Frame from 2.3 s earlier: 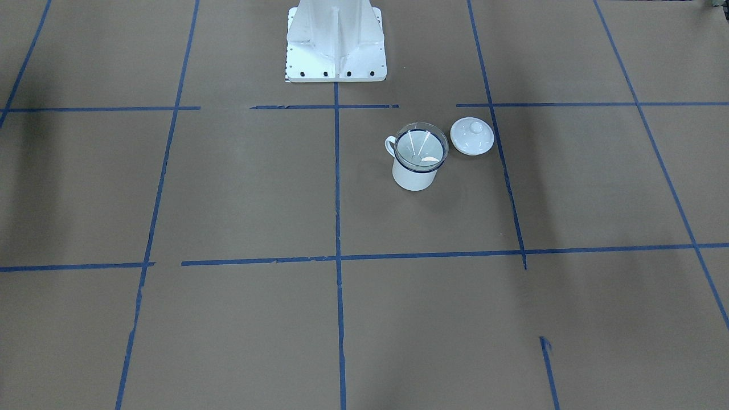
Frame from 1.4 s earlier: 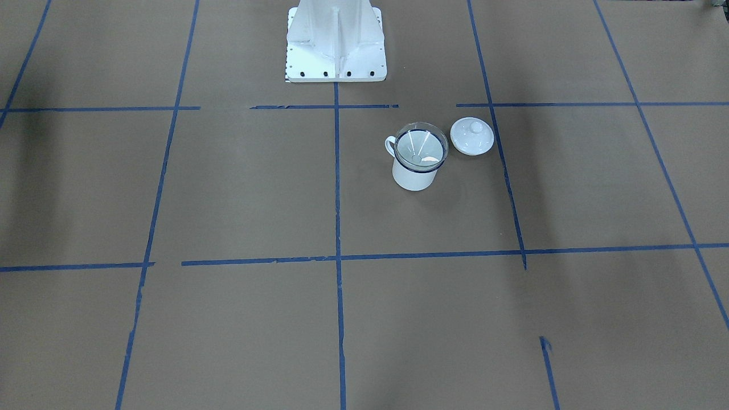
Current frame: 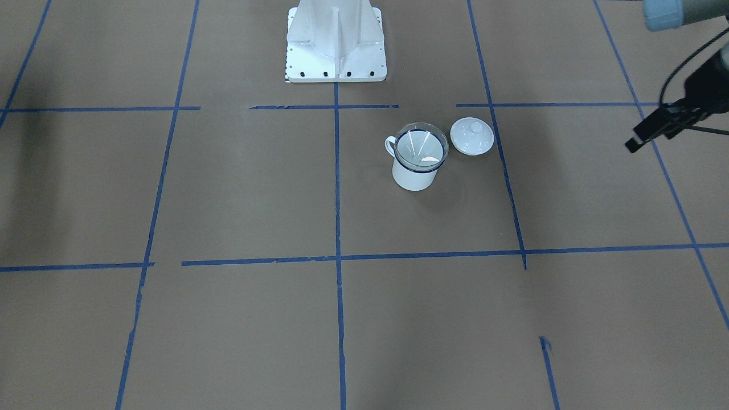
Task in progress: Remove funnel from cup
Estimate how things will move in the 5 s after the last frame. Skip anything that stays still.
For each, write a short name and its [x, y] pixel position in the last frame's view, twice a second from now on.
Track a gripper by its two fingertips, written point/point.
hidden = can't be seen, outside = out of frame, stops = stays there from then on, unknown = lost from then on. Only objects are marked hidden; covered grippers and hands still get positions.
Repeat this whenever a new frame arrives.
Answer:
clear plastic funnel: [420, 148] [420, 148] [420, 148] [420, 148] [421, 148] [421, 147] [421, 147] [445, 143] [457, 193] [466, 252] [467, 266]
robot's left gripper: [662, 137]/[627, 149] [512, 141]/[482, 164] [444, 142]/[417, 168] [431, 150]/[405, 177] [419, 149]/[395, 173] [411, 157]/[400, 168] [404, 160]/[403, 161] [420, 148]/[418, 149] [447, 182]/[445, 183] [462, 252]/[461, 252] [483, 279]/[482, 280]

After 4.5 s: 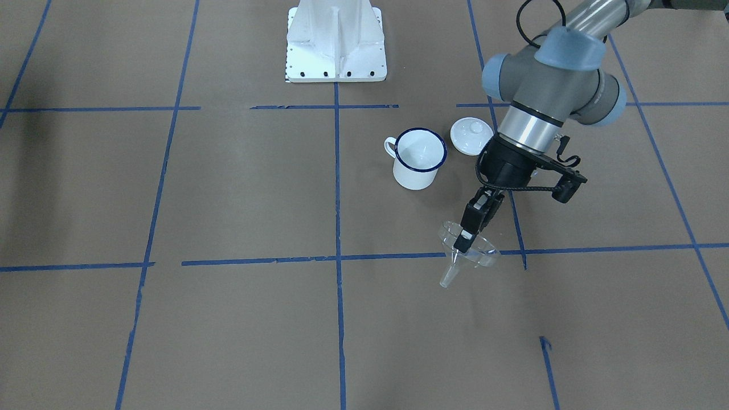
clear plastic funnel: [466, 251] [467, 265] [468, 279] stops
white round lid: [472, 136] [472, 136] [472, 136] [472, 136] [472, 136] [472, 136] [472, 136] [472, 136] [472, 136] [475, 132] [482, 122]
robot's left gripper: [460, 247]/[459, 247] [482, 279]/[482, 279] [476, 282]/[476, 282] [462, 282]/[462, 283] [468, 263]/[462, 269] [484, 226]/[466, 242] [496, 158]/[472, 178] [483, 119]/[463, 140] [481, 118]/[463, 137] [479, 122]/[469, 133] [492, 108]/[484, 116]

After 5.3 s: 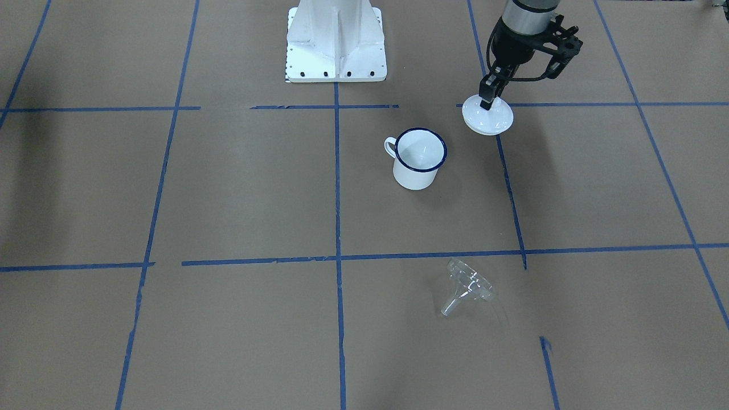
white round lid: [487, 115] [461, 126] [434, 138] [422, 141] [421, 145] stops
robot's left gripper: [493, 100]/[485, 109] [449, 113]/[440, 123] [431, 126]/[422, 137] [426, 126]/[416, 136] [425, 132]/[415, 141] [424, 133]/[414, 143] [433, 123]/[408, 147] [494, 140]/[456, 156] [657, 159]/[612, 165] outside outside

